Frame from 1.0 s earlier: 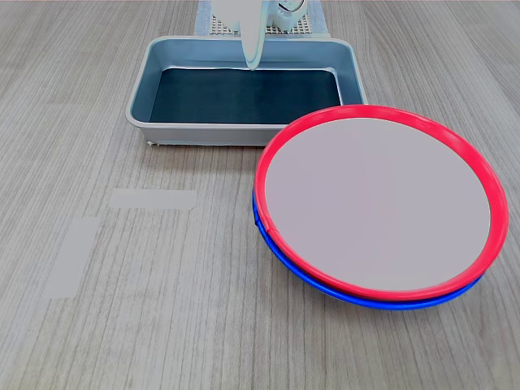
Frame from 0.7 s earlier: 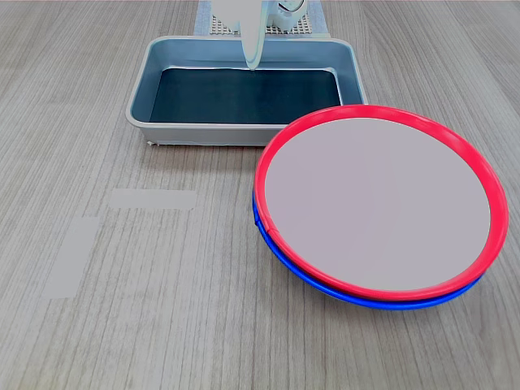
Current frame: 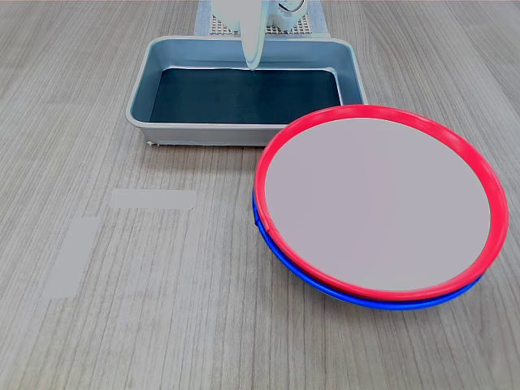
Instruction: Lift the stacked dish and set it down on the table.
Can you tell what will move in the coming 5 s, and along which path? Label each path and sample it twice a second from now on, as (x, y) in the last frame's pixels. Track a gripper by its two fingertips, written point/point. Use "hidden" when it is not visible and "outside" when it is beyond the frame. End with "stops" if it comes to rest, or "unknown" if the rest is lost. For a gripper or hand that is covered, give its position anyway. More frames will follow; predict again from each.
red-rimmed white dish: (381, 202) (381, 202) (381, 202) (381, 202) (382, 203) (391, 199) (379, 196) (280, 203) (181, 210) (122, 213) (122, 213)
white robot gripper: (253, 69)/(250, 63) (258, 69)/(256, 62) (291, 36)/(300, 24) (310, 86)/(328, 89) (320, 128)/(341, 133) (333, 119)/(355, 125) (328, 113)/(349, 120) (254, 118)/(264, 126) (181, 124)/(179, 133) (136, 130)/(128, 140) (136, 139)/(128, 148)

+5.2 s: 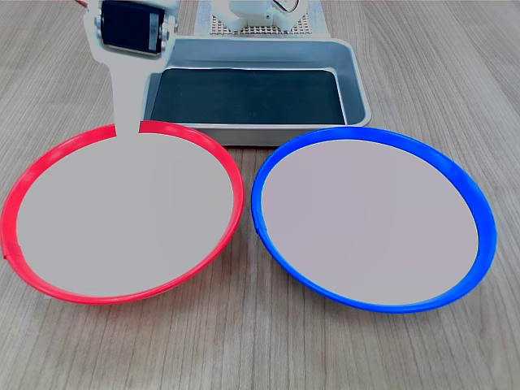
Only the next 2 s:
white robot gripper: (136, 143)/(128, 151) (200, 89)/(199, 87) (263, 70)/(262, 64) stops

